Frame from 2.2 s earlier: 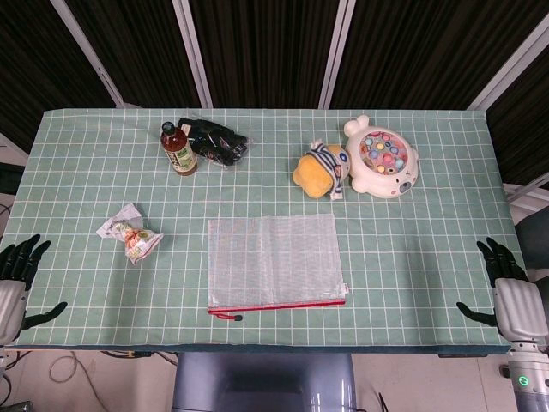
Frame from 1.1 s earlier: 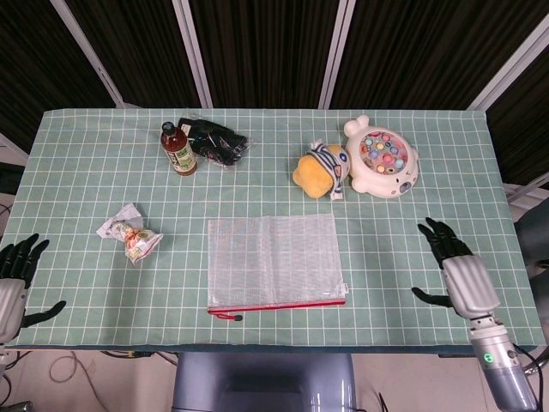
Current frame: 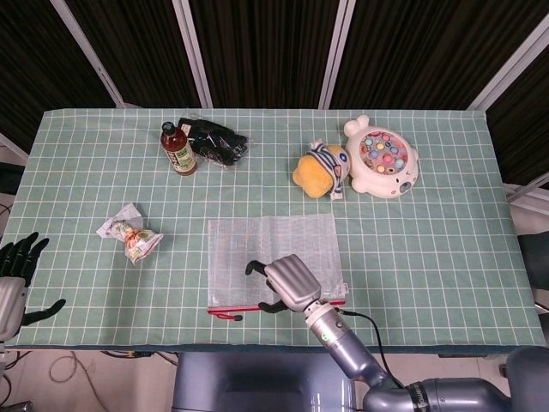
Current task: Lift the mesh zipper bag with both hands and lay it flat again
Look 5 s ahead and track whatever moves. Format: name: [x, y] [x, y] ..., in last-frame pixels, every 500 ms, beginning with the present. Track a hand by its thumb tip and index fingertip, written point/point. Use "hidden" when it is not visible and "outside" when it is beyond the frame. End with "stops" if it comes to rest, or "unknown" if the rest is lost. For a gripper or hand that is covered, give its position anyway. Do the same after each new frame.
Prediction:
mesh bag with red zipper: [274, 263] [274, 263] [274, 263] [274, 263] [274, 263] [274, 263] [275, 263] [277, 262] [283, 255] [288, 250] [289, 248]
left robot hand: [65, 300]/[49, 239] [66, 300]/[50, 238] [67, 300]/[51, 237] [68, 299]/[51, 237] [68, 298]/[51, 237] [68, 298]/[51, 236] [68, 298]/[50, 236] [68, 296]/[49, 234] [77, 281]/[63, 224] [117, 247]/[119, 205] [164, 243]/[172, 212]
right robot hand: [258, 305]/[247, 274] [240, 322]/[235, 302] [236, 327]/[232, 312] [233, 326]/[231, 313] [230, 324]/[229, 314] [230, 323]/[229, 316] [231, 320]/[230, 315] [235, 306]/[233, 301] [242, 272]/[240, 266] [241, 252]/[239, 247] [239, 245]/[237, 240]

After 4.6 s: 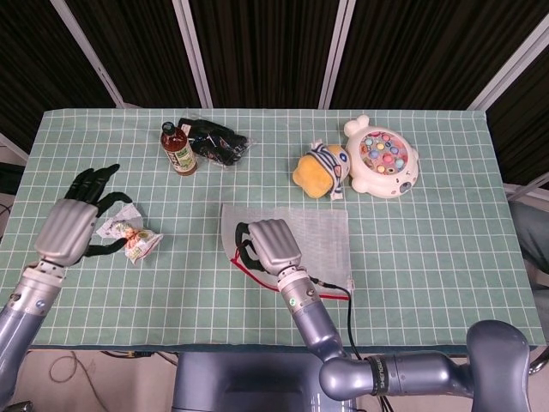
mesh bag with red zipper: [288, 249] [289, 248] [289, 247] [289, 247] [289, 247] [289, 247] [289, 248] [289, 244] [279, 230] [266, 212] [260, 198]
left robot hand: [126, 240]/[131, 202] [173, 244]/[182, 215] [209, 249]/[219, 228] [220, 256]/[228, 239] [227, 259]/[234, 241] [229, 257]/[234, 242] [231, 254]/[234, 244] [233, 244]/[234, 237] [233, 227]/[234, 221] [235, 210]/[236, 205] [235, 199]/[236, 194]
right robot hand: [240, 249]/[238, 244] [239, 244]/[237, 239] [238, 241]/[236, 236] [238, 242]/[236, 237] [238, 242]/[236, 238] [238, 243]/[235, 238] [237, 244]/[235, 239] [241, 243]/[239, 237] [251, 241]/[249, 236] [262, 241]/[261, 236] [282, 232]/[280, 227]

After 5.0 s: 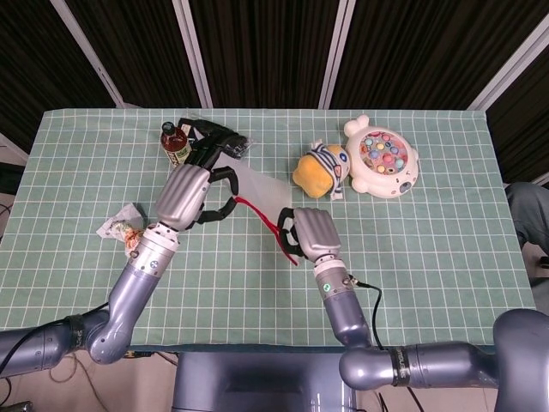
mesh bag with red zipper: [260, 198] [267, 208] [276, 209] [283, 209] [286, 211] [287, 215] [274, 226] [249, 279] stops
left robot hand: [235, 199]/[236, 194] [220, 206]/[221, 200] [214, 214]/[215, 209] [211, 222]/[213, 216] [210, 229]/[211, 224] [207, 234]/[209, 228] [212, 238]/[213, 223] [212, 242]/[218, 208] [166, 253]/[172, 207] [96, 282]/[90, 221] [51, 294]/[28, 233]
right robot hand: [282, 232]/[280, 227] [324, 211]/[322, 206] [351, 199]/[349, 193] [365, 193]/[365, 189] [376, 190]/[376, 185] [383, 189]/[383, 185] [380, 194]/[385, 171] [370, 207]/[391, 148] [368, 231]/[381, 167] [408, 270]/[419, 208] [468, 288]/[498, 227]

